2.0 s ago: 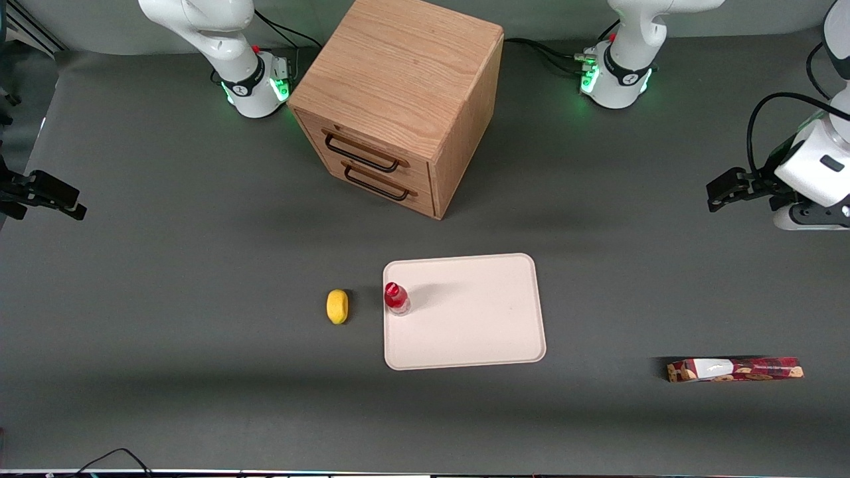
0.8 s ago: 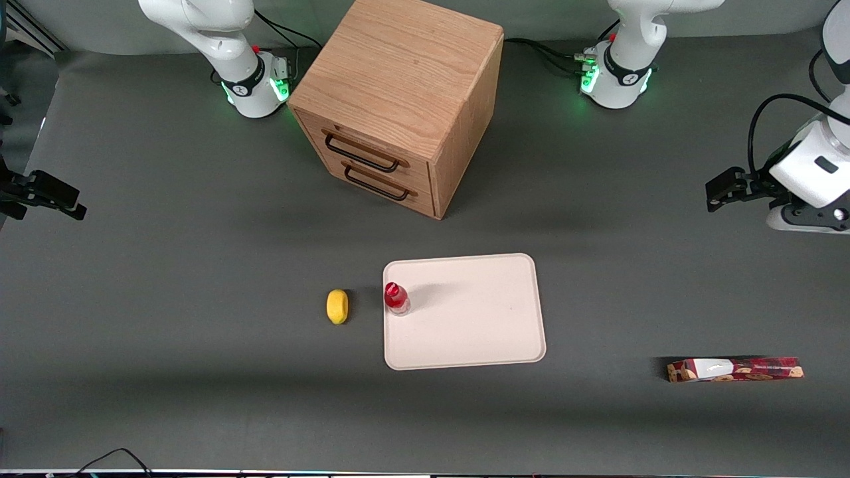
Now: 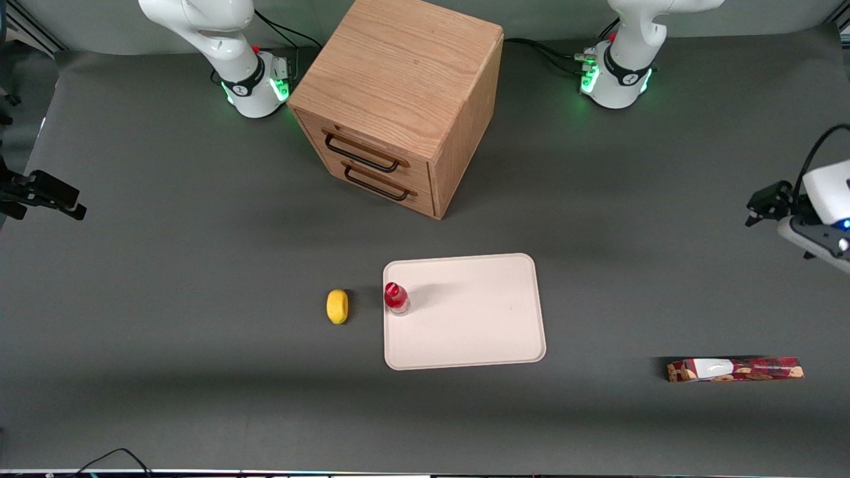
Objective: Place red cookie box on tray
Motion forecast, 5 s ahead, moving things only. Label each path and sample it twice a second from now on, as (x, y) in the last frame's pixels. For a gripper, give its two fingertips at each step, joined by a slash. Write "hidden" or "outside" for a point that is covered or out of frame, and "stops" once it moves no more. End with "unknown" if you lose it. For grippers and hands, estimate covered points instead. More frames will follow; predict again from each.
red cookie box: (734, 369) (734, 369) (734, 369) (734, 369) (734, 369) (734, 369) (734, 367) (733, 365) (729, 364) (770, 323) (806, 272)
gripper: (750, 224)/(803, 254) (767, 270)/(808, 311) (748, 314)/(776, 356) (744, 333)/(768, 374) (731, 337)/(753, 376) (725, 341)/(747, 380) (715, 341)/(736, 379) (718, 357)/(725, 370) (718, 363)/(720, 367) (761, 323)/(763, 328) (809, 257)/(811, 262)

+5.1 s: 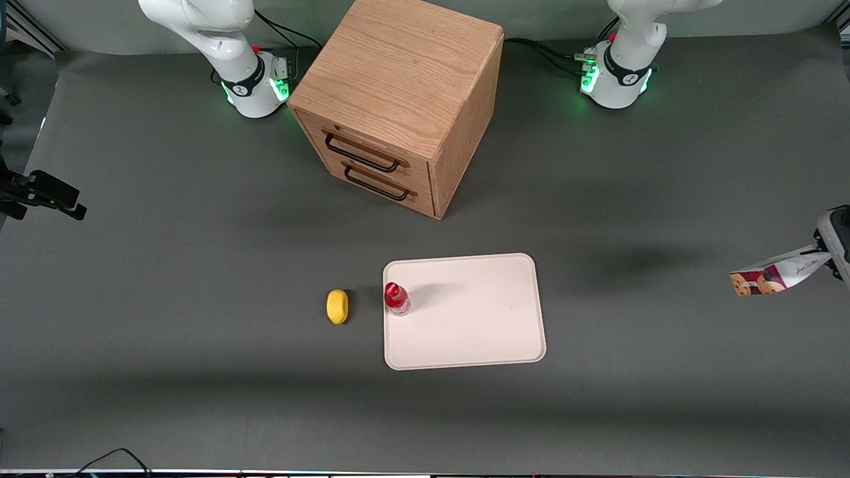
red cookie box: (813, 260) (720, 266) (628, 271) (570, 284) (540, 303) (530, 308) stops
gripper: (804, 255)/(807, 260) (707, 251)/(711, 255) (599, 266)/(604, 268) (541, 286)/(545, 286) (525, 305)/(529, 305) (521, 312)/(525, 312) (518, 314)/(534, 314) (510, 319)/(547, 319) (520, 291)/(563, 291) (599, 228)/(653, 229) (703, 185)/(764, 184)

